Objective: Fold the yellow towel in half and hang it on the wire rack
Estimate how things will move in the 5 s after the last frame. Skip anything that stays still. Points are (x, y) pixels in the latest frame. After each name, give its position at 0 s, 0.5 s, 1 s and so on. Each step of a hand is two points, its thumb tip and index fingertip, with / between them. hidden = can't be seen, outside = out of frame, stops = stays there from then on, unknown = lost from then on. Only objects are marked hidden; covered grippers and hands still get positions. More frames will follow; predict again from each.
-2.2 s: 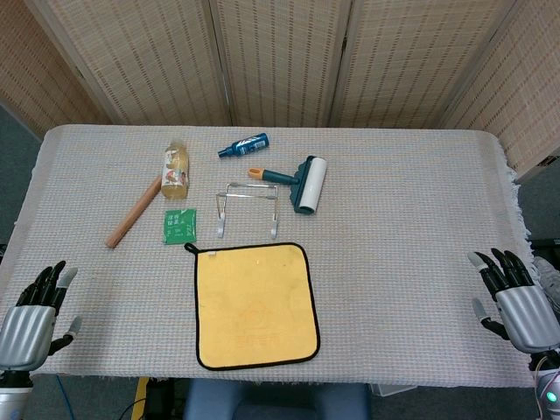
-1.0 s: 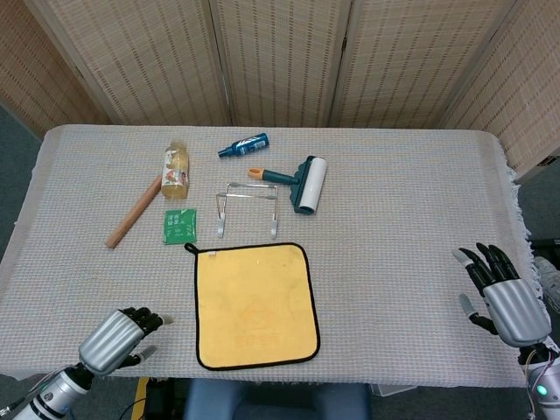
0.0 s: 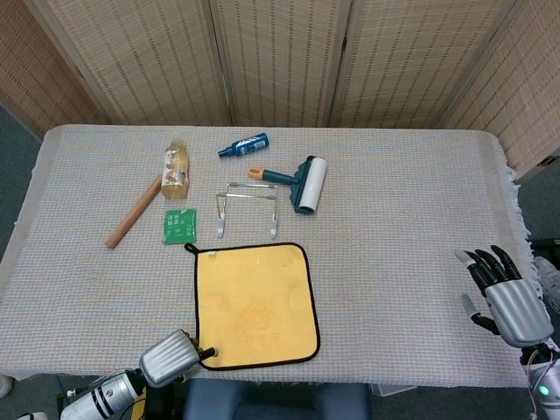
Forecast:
left robot hand: (198, 367)/(216, 354) (199, 366)/(217, 351) (204, 365)/(218, 349) (208, 359)/(218, 348) (206, 355)/(214, 348) (204, 354)/(211, 347) (202, 354)/(210, 347) (202, 354)/(210, 348) (201, 355)/(209, 349) (196, 364)/(204, 356) (195, 357)/(201, 348)
right robot hand: (464, 296)/(456, 251) (464, 296)/(457, 251) (465, 296)/(457, 251) (444, 301)/(433, 258) (383, 323)/(364, 292) (346, 346)/(327, 325) (324, 357)/(307, 343) (313, 352)/(300, 342) (311, 349)/(301, 342) (316, 351)/(306, 346) (314, 343)/(305, 337)

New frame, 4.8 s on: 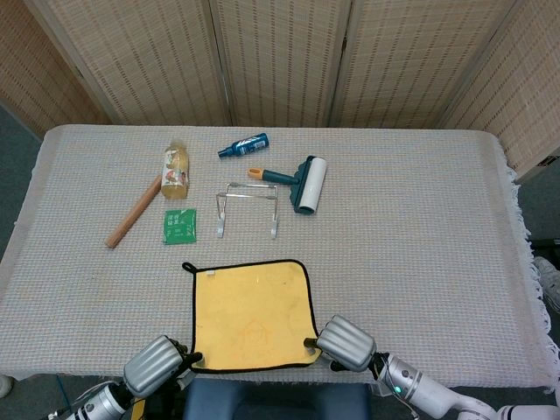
yellow towel with dark backing: (254, 318) (250, 303) (247, 296) (245, 294) stops
left robot hand: (194, 373)/(201, 363) (195, 334)/(200, 325) (189, 300)/(192, 289) (186, 288)/(192, 276) (178, 291)/(184, 248) (164, 293)/(165, 247) (153, 301)/(154, 253) (148, 304)/(148, 257) (146, 305)/(146, 258) stops
right robot hand: (321, 354)/(311, 350) (304, 325)/(297, 318) (296, 302)/(290, 293) (289, 292)/(282, 282) (285, 283)/(279, 275) (286, 275)/(265, 250) (298, 262)/(273, 224) (315, 280)/(295, 263) (313, 282)/(294, 267) (310, 282)/(292, 266) (306, 281)/(288, 267)

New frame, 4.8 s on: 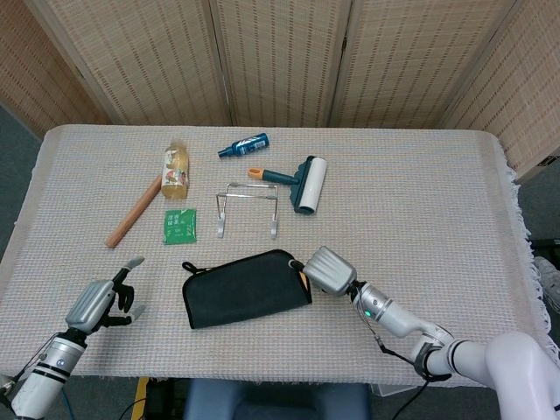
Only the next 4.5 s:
yellow towel with dark backing: (246, 290) (246, 290) (245, 291) (254, 257) (263, 226) (251, 209) (248, 200) (244, 196) (242, 213) (242, 213)
left robot hand: (143, 306)/(143, 258) (141, 306)/(140, 258) (136, 305)/(135, 257) (134, 306)/(132, 257) (130, 306)/(127, 257) (124, 309)/(120, 260) (118, 315)/(114, 266) (117, 317)/(113, 269) (114, 316)/(110, 267) (114, 302)/(109, 253)
right robot hand: (310, 282)/(291, 264) (299, 281)/(284, 271) (293, 279)/(284, 274) (280, 239)/(271, 231) (268, 198)/(259, 190) (252, 170)/(243, 162) (247, 156)/(239, 148) (242, 155)/(235, 137) (248, 157)/(227, 118) (283, 181)/(261, 143)

